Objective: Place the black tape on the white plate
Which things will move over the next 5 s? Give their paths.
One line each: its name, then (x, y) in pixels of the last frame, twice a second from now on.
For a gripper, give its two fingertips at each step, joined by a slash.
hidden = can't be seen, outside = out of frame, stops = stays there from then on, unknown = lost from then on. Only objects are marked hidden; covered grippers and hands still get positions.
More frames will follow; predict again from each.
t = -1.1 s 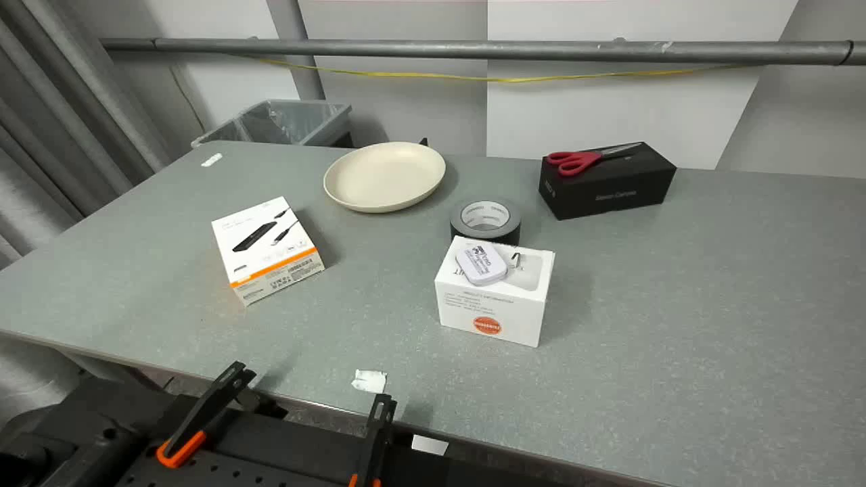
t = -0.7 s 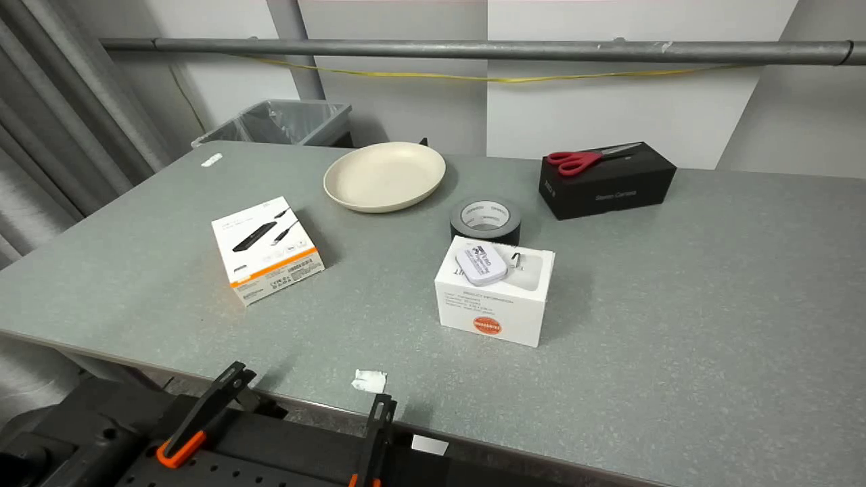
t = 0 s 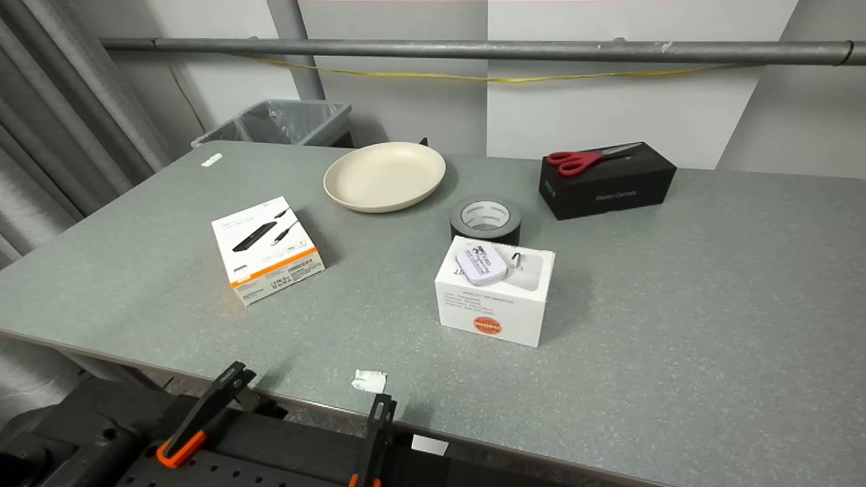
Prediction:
black tape roll: (484, 226) (484, 226) (484, 226) (484, 226) (484, 226) (484, 226) (484, 226) (485, 224) (487, 221) (478, 205) (447, 161)
robot gripper: outside outside outside outside (406, 112)/(454, 137) (433, 141)/(475, 166) (440, 168)/(475, 193) (451, 191)/(477, 213) (461, 201)/(477, 213) (458, 193)/(467, 199) (427, 150)/(436, 156)

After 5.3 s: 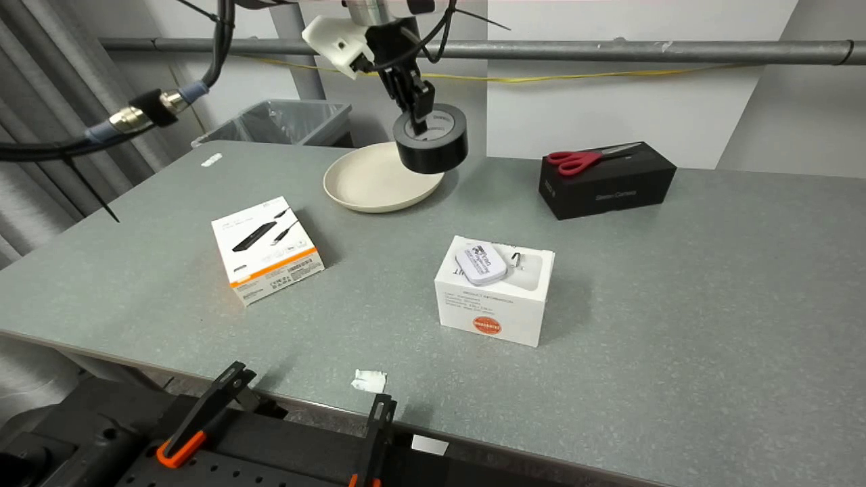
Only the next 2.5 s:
black tape roll: (430, 138) (418, 137) (395, 145) (380, 169) (377, 175) (376, 176)
robot gripper: (410, 127)/(419, 133) (398, 126)/(407, 132) (377, 135)/(385, 140) (362, 160)/(370, 166) (353, 148)/(372, 161) (350, 137)/(375, 154)

